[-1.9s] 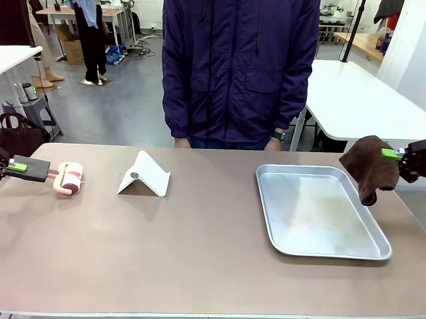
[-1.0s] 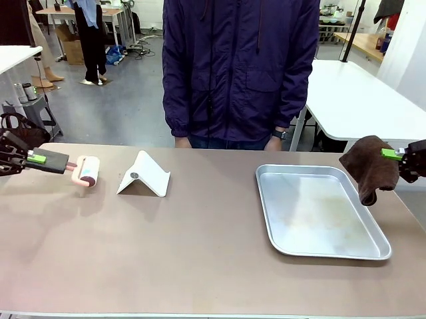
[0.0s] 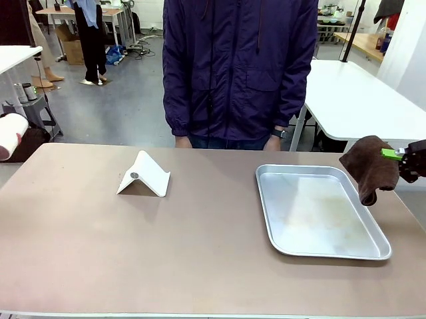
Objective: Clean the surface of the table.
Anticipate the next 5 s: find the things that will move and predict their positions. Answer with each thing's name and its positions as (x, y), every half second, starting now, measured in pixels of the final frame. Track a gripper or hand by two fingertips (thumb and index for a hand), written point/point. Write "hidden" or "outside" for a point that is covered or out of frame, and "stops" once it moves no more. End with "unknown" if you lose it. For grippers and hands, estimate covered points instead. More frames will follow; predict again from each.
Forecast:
pink lint roller with black handle: (1, 136) (2, 145) (2, 151) (2, 151) (2, 151) (8, 148) (37, 139) (82, 136) (117, 136) (129, 136) (131, 134)
brown cloth: (370, 167) (370, 167) (370, 167) (370, 167) (366, 163) (335, 146) (278, 129) (240, 133) (228, 153) (223, 161) (218, 166)
human hand on the right: (264, 152)/(268, 159) (262, 151)/(266, 159) (260, 150)/(264, 158) (258, 149)/(262, 157) (256, 148)/(260, 156) (255, 148)/(259, 156) (254, 148)/(259, 156) (255, 148)/(260, 156) (256, 148)/(261, 156) (258, 149)/(263, 157) (260, 150)/(264, 158)
robot's left gripper: outside outside outside outside outside outside outside (60, 120)/(60, 126) (103, 125)/(102, 131) (108, 128)/(106, 134) (109, 127)/(106, 132)
robot's right gripper: (380, 157)/(382, 154) (380, 157)/(382, 154) (380, 157)/(382, 154) (380, 157)/(382, 154) (379, 157)/(381, 154) (346, 136)/(347, 134) (282, 114)/(282, 111) (237, 128)/(236, 126) (224, 149)/(224, 147) (225, 149)/(225, 147) (220, 152)/(220, 150)

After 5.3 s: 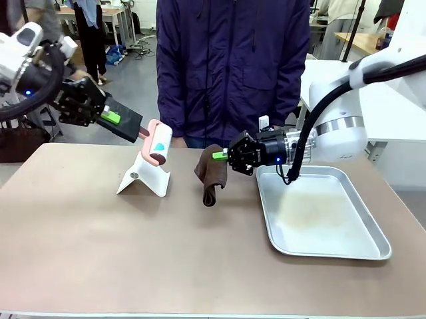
pink lint roller with black handle: (136, 131) (152, 146) (156, 156) (154, 156) (154, 165) (154, 165) (153, 166) (152, 167) stops
brown cloth: (211, 173) (204, 181) (209, 181) (210, 179) (210, 179) (214, 186) (216, 191) (218, 193) (220, 195) stops
human hand on the left: (187, 152)/(181, 159) (187, 153)/(181, 161) (186, 153)/(180, 161) (185, 152)/(179, 159) (189, 150)/(183, 158) (192, 151)/(186, 159) (195, 151)/(189, 159) stops
human hand on the right: (260, 150)/(264, 158) (266, 152)/(270, 160) (266, 153)/(270, 161) (264, 152)/(268, 160) (264, 150)/(268, 158) (267, 151)/(271, 159) (269, 152)/(273, 160) (270, 153)/(274, 161) stops
robot's left gripper: (120, 122)/(116, 127) (139, 137)/(134, 139) (145, 145)/(139, 147) (147, 146)/(141, 148) (146, 154)/(140, 156) (145, 154)/(139, 156) (144, 154)/(138, 156) (149, 149)/(130, 158) (146, 150)/(128, 159) (139, 138)/(113, 150) (111, 123)/(86, 138)
robot's right gripper: (213, 161)/(213, 159) (206, 170)/(205, 168) (209, 170)/(208, 168) (211, 168)/(210, 166) (211, 169)/(210, 166) (215, 175)/(214, 173) (220, 182)/(219, 180) (227, 190)/(216, 177) (231, 194)/(216, 175) (234, 197)/(217, 177) (239, 187)/(222, 168)

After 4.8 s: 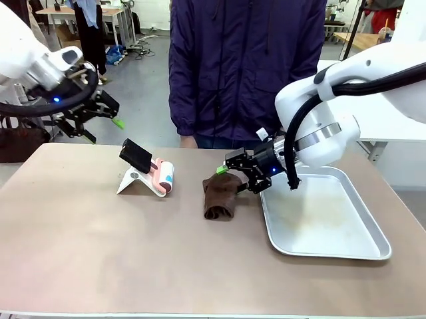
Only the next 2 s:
robot's left gripper: (123, 129)/(97, 143) (83, 115)/(65, 135) (32, 143)/(30, 170) (41, 143)/(44, 172) (39, 143)/(42, 173)
robot's right gripper: (235, 192)/(218, 173) (253, 185)/(238, 163) (274, 181)/(273, 152) (307, 175)/(320, 143) (306, 176)/(318, 144)

